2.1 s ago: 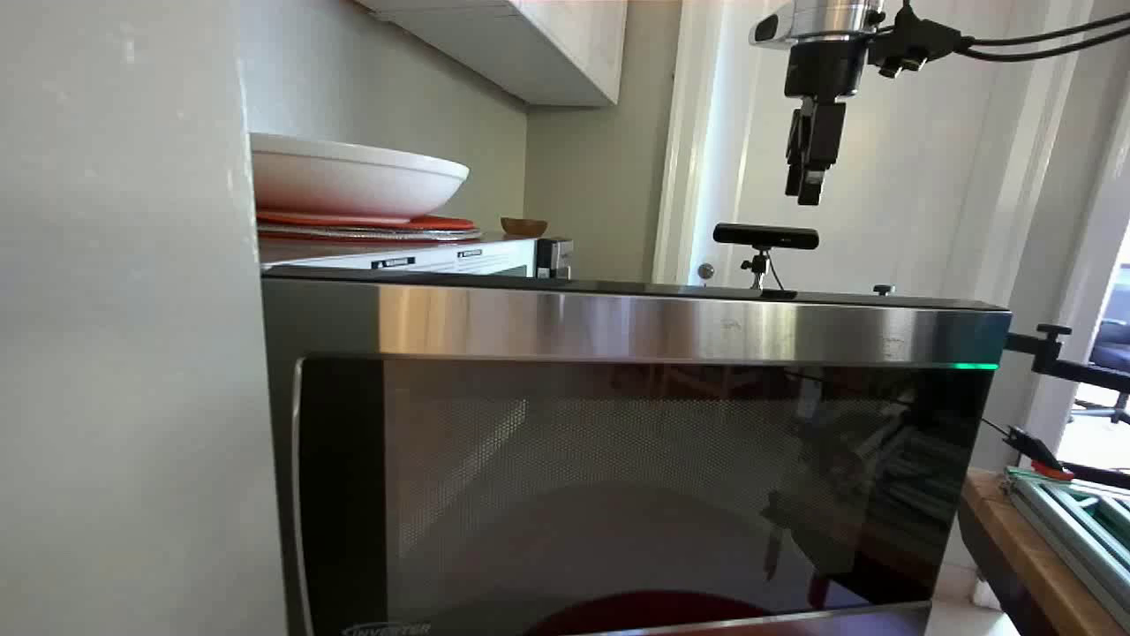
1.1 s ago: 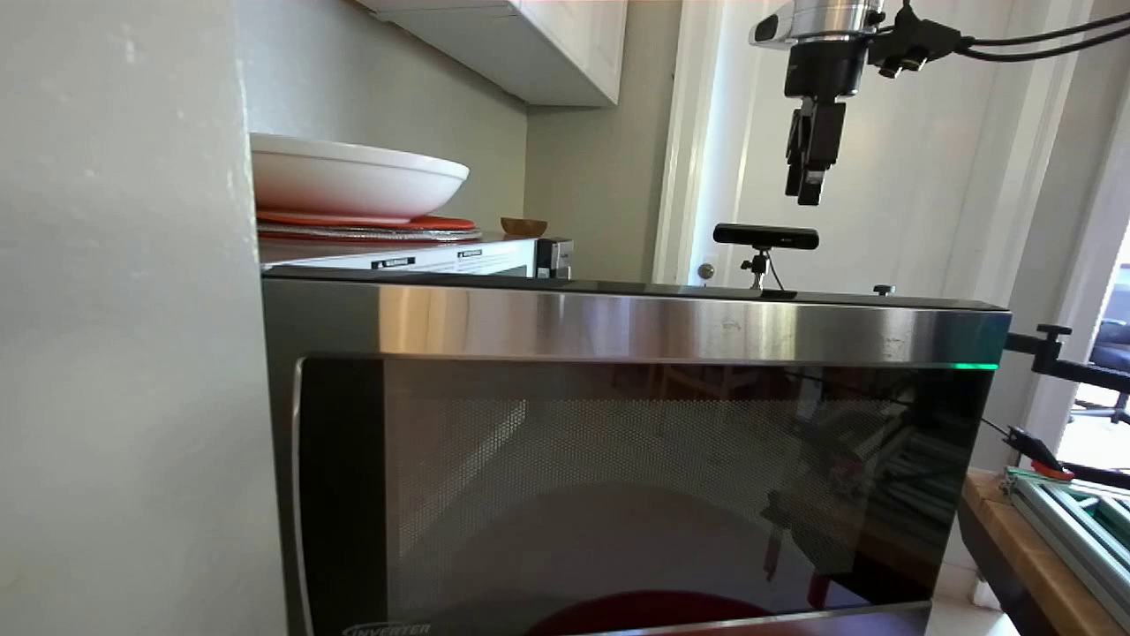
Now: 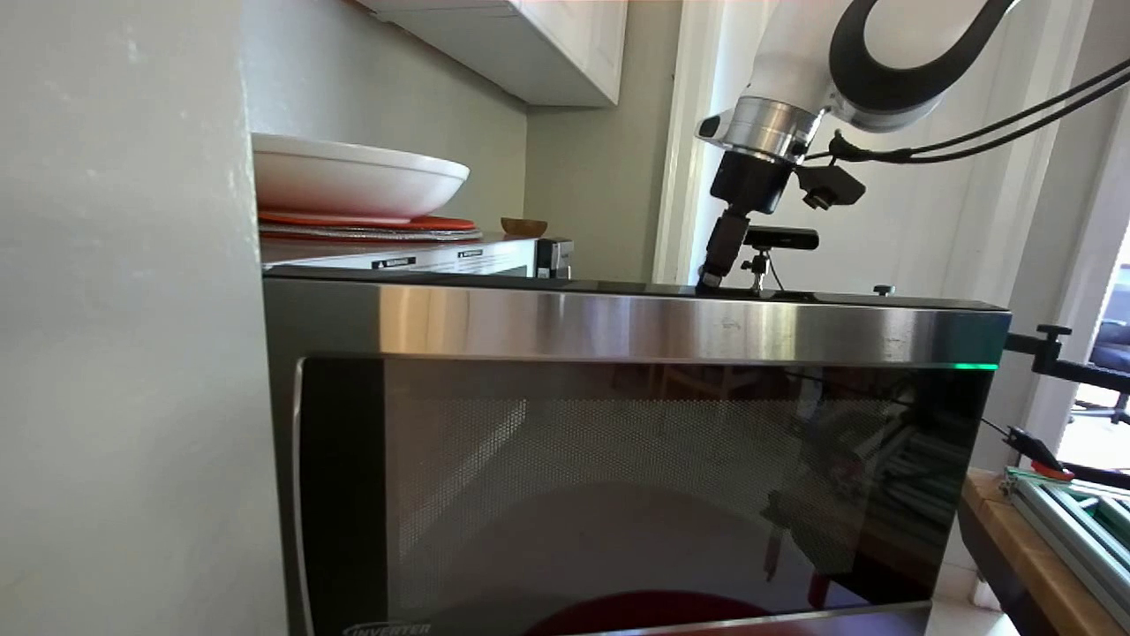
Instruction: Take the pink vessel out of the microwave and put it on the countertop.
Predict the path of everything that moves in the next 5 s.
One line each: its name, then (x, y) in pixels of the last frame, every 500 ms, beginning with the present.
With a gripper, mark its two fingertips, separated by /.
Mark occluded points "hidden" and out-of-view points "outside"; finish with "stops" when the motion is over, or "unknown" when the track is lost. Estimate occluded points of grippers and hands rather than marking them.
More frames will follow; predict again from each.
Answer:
gripper: (703, 289)/(701, 304) (700, 296)/(697, 312) (670, 349)/(659, 370) (608, 344)/(582, 355) (594, 341)/(568, 353) (597, 347)/(571, 360) (591, 354)/(563, 364) (575, 380)/(548, 392) (568, 384)/(545, 399) (557, 388)/(536, 405) (542, 399)/(522, 417)

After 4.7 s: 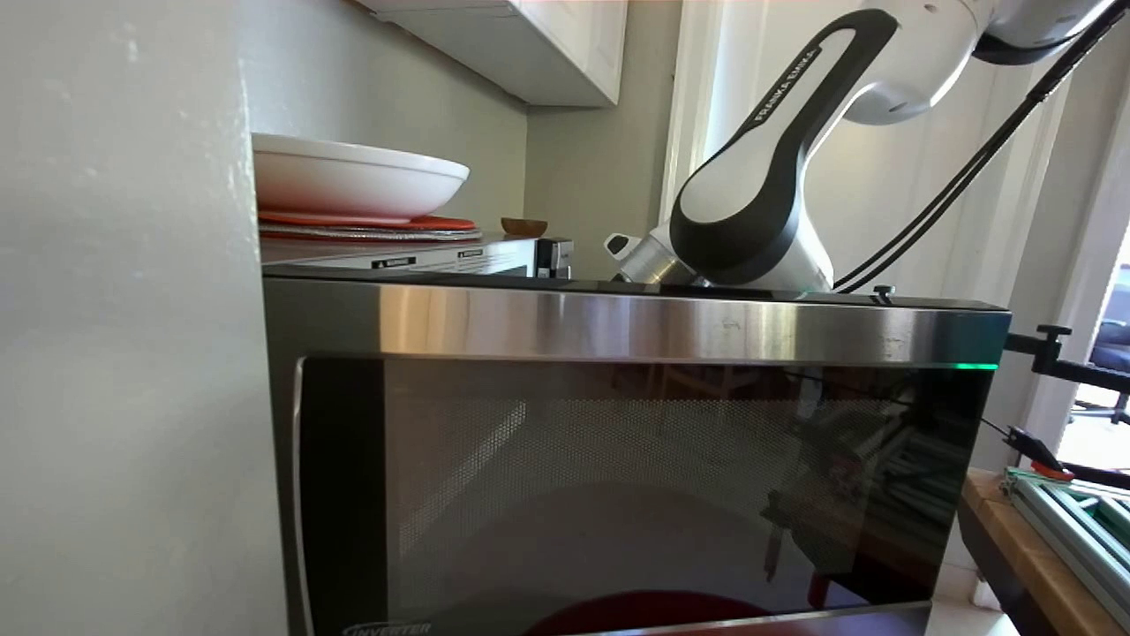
microwave door: (625, 463) (625, 463) (625, 463) (625, 463) (625, 463) (625, 463) (629, 466) (669, 491) (699, 516) (702, 519) (692, 503)
gripper: (551, 391)/(530, 409) (539, 401)/(520, 418) (529, 400)/(511, 416) (532, 404)/(515, 421) (530, 404)/(513, 420) (530, 404)/(513, 420) (520, 429)/(506, 453) (448, 445)/(429, 484) (451, 436)/(432, 475) (468, 414)/(450, 450) (478, 421)/(460, 461)

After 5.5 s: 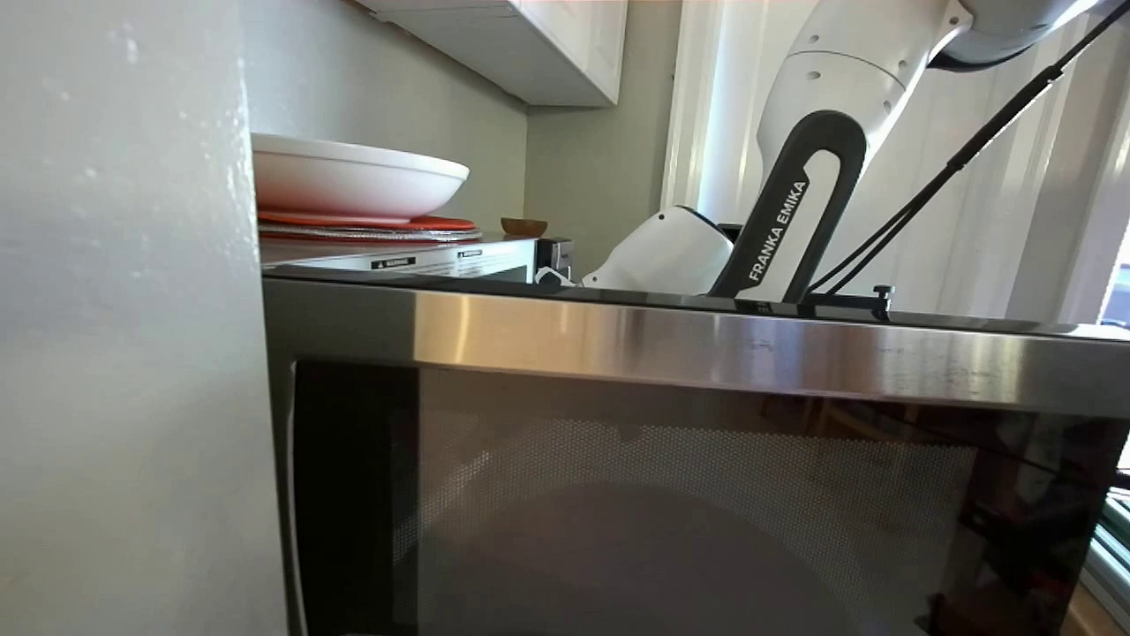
microwave door: (683, 491) (654, 480) (629, 465) (617, 458) stops
gripper: (483, 421)/(461, 460) (468, 400)/(439, 433) (474, 404)/(446, 437) (484, 381)/(458, 409) (469, 399)/(444, 429) (462, 399)/(436, 429) (449, 407)/(422, 437) (441, 415)/(413, 445) (435, 419)/(405, 449) (422, 430)/(402, 450) (419, 429)/(399, 449)

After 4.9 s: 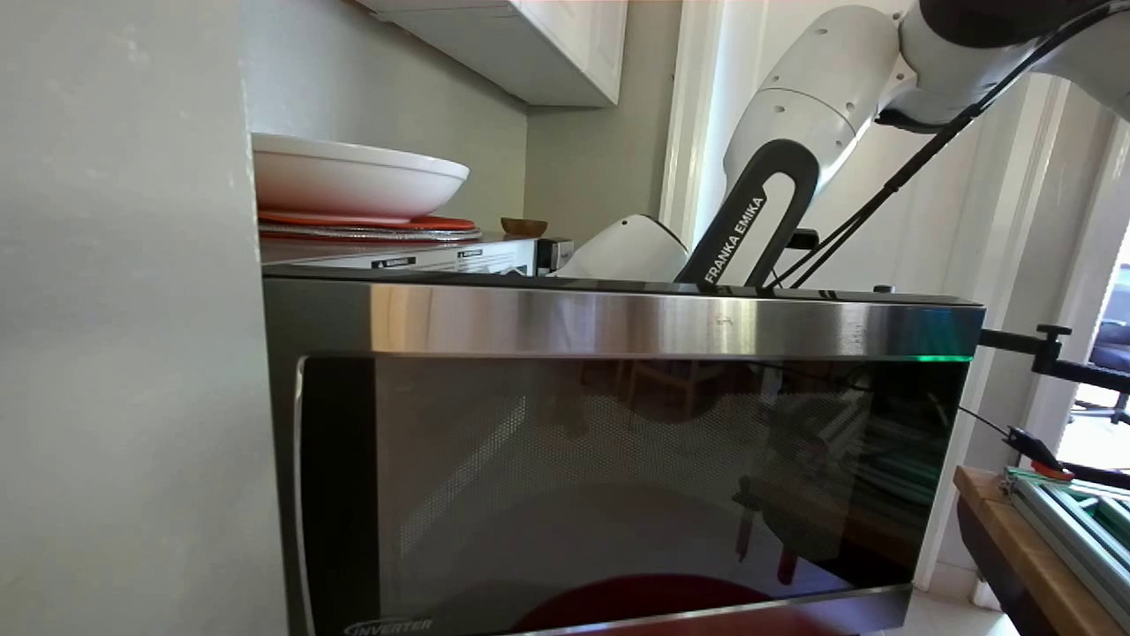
gripper: (420, 430)/(400, 450) (419, 414)/(400, 433) (431, 404)/(414, 423) (452, 391)/(441, 411) (494, 401)/(491, 422) (539, 400)/(544, 420) (542, 405)/(548, 425) (573, 439)/(581, 460) (600, 462)/(609, 484) (608, 472)/(619, 508) (601, 434)/(611, 471)

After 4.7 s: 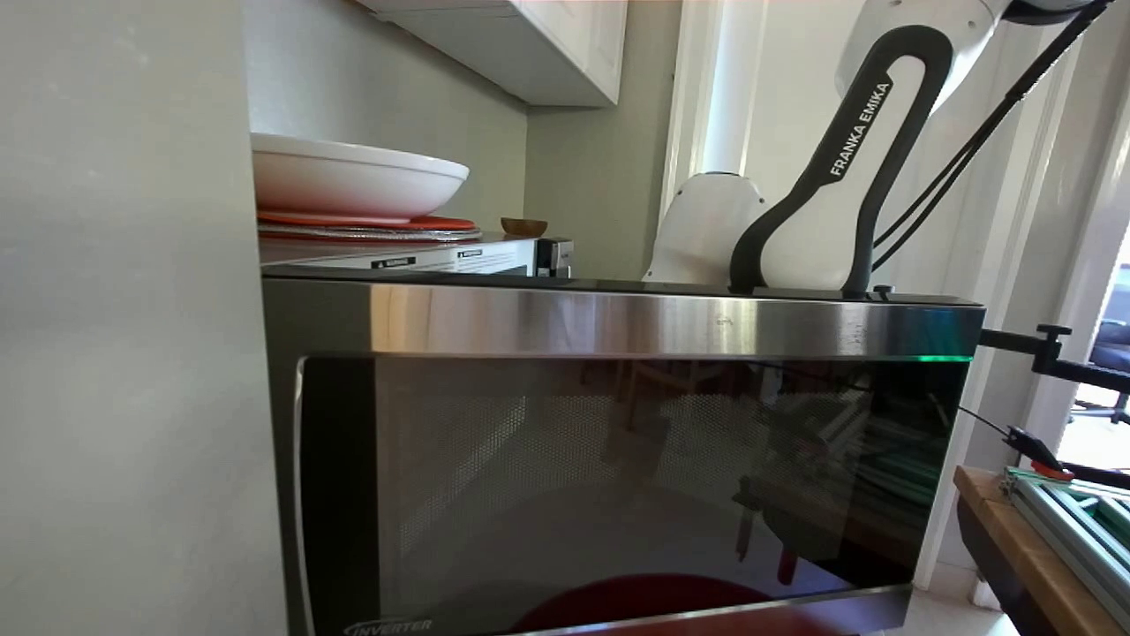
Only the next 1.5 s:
gripper: (607, 466)/(618, 505) (603, 417)/(614, 450) (612, 366)/(626, 384) (624, 342)/(641, 359)

